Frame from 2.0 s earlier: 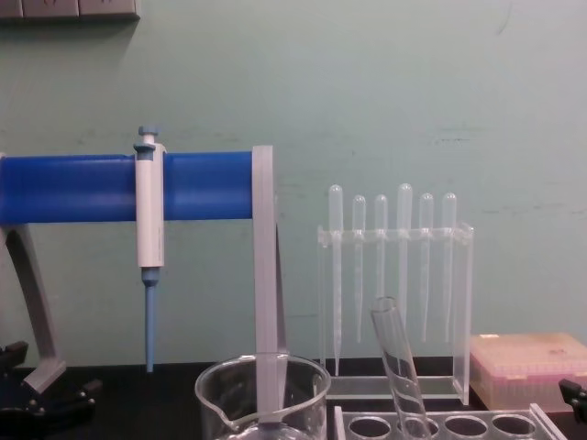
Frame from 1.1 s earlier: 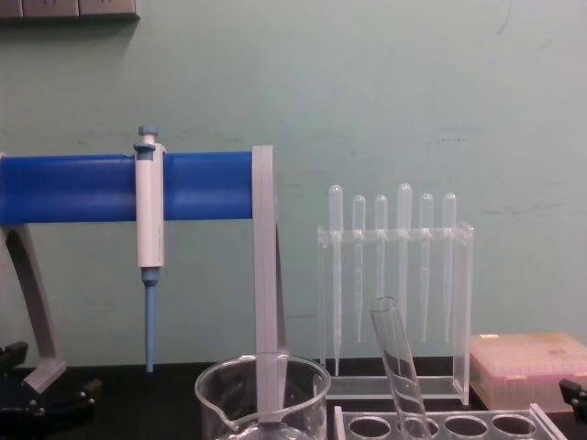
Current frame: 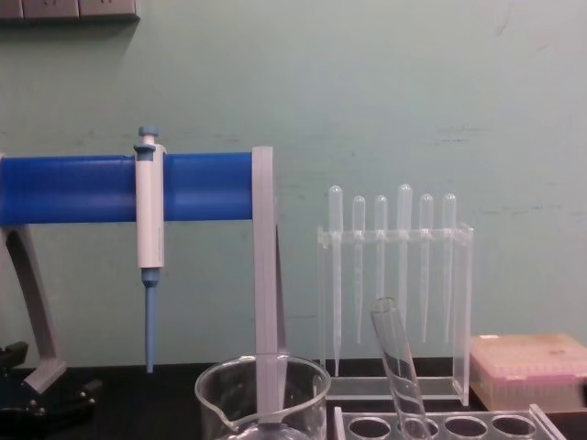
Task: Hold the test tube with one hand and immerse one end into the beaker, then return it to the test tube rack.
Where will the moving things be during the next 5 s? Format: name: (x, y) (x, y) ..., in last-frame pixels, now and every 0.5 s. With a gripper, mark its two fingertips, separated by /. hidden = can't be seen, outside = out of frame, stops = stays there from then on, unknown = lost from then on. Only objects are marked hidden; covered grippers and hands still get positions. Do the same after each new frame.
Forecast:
glass test tube: (406, 396) (406, 396) (407, 396) (409, 393) (421, 356) (434, 319) (440, 302) stops
right gripper: outside (448, 354)/(393, 435) (409, 343)/(362, 411) (400, 350)/(376, 383) (414, 303)/(392, 327) (429, 256)/(407, 271) (436, 234)/(415, 245) stops

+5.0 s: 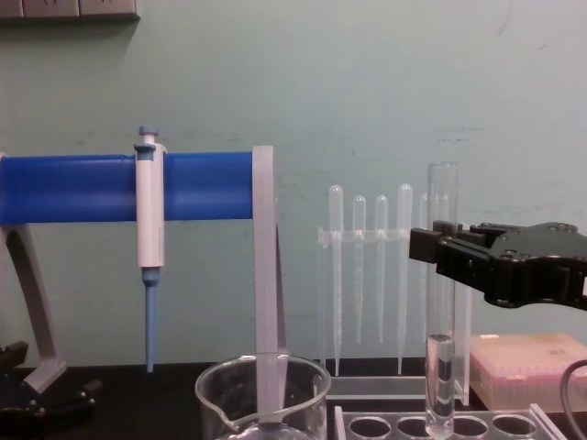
glass test tube: (441, 302) (441, 302) (441, 302) (441, 302) (441, 302) (441, 302) (438, 294) (366, 265) (276, 232) (264, 319) (266, 357)
right gripper: (437, 233)/(415, 244) (437, 233)/(415, 244) (437, 233)/(415, 244) (437, 233)/(415, 244) (437, 233)/(415, 244) (437, 233)/(415, 244) (434, 225)/(413, 235) (363, 199)/(342, 207) (276, 169)/(255, 175) (260, 257)/(239, 268) (260, 298)/(239, 311)

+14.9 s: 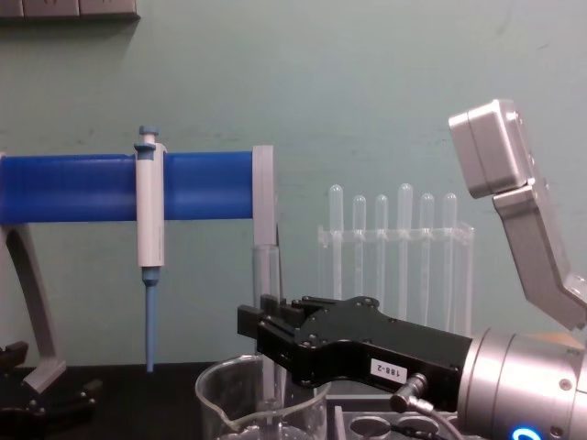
glass test tube: (268, 363) (268, 363) (265, 335) (283, 256) (381, 184) (433, 268) (437, 307) (433, 337) (435, 373) (437, 391) (462, 396)
right gripper: (263, 306)/(242, 320) (263, 306)/(242, 320) (261, 274)/(239, 287) (279, 194)/(257, 202) (377, 117)/(355, 126) (429, 201)/(408, 212) (433, 240)/(412, 251) (428, 274)/(407, 286) (430, 316)/(410, 332) (439, 339)/(411, 361) (483, 352)/(435, 389)

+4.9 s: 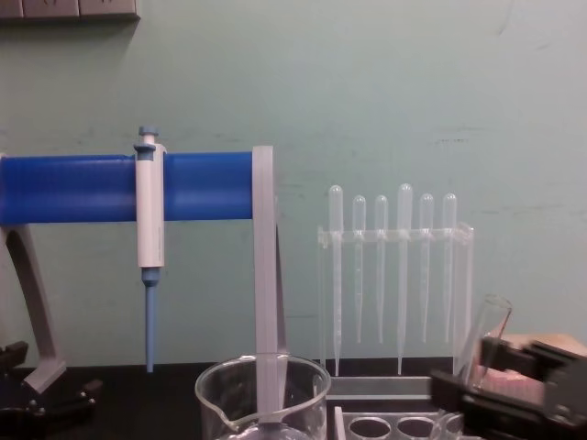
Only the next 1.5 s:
right gripper: (483, 352)/(435, 389) outside outside (559, 408)/(523, 438)

